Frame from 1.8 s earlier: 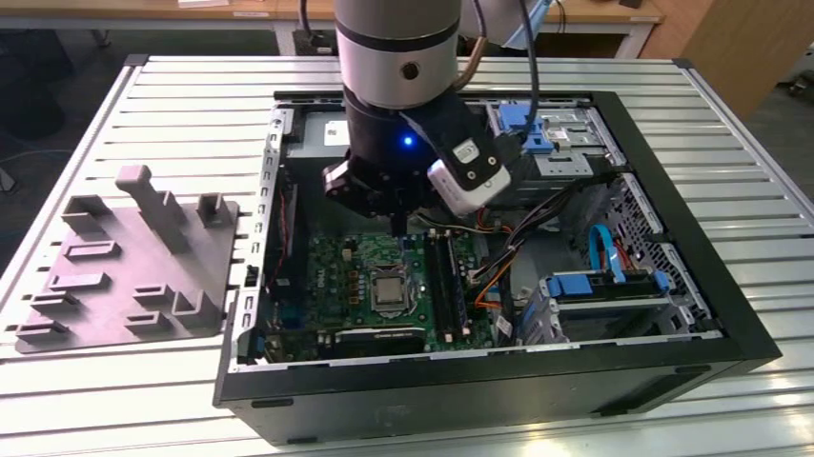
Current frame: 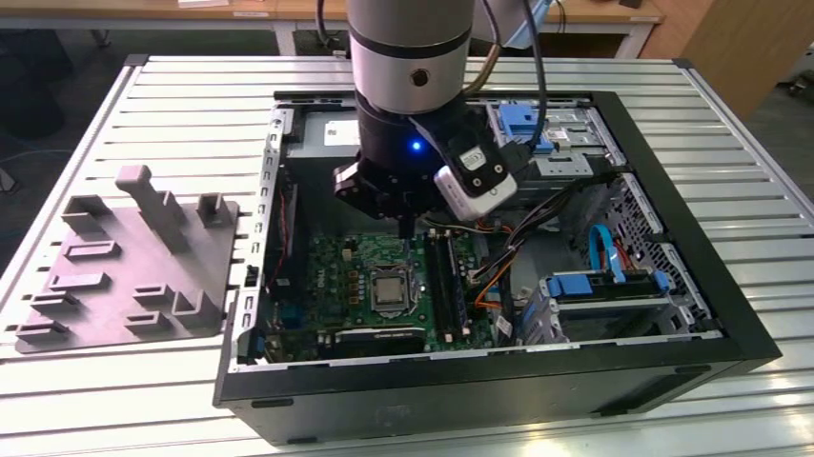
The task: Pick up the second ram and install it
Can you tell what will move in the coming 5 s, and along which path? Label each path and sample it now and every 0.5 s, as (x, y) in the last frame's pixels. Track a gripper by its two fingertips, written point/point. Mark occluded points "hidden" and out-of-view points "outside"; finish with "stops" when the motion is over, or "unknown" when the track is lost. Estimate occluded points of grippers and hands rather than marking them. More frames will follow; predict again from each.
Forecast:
RAM stick: (408, 250) (416, 250) (424, 250) (431, 250) (438, 250) (440, 252) (441, 255) (442, 257) (443, 260) (445, 263) (446, 266)
gripper: (409, 240)/(408, 240) (415, 240)/(414, 240) (423, 240)/(422, 240) (431, 240)/(429, 240) (437, 240)/(436, 240) (439, 241)/(438, 241) (440, 244)/(439, 244) (440, 247)/(439, 247) (441, 250)/(439, 250) (445, 251)/(444, 252) (447, 254)/(445, 255)

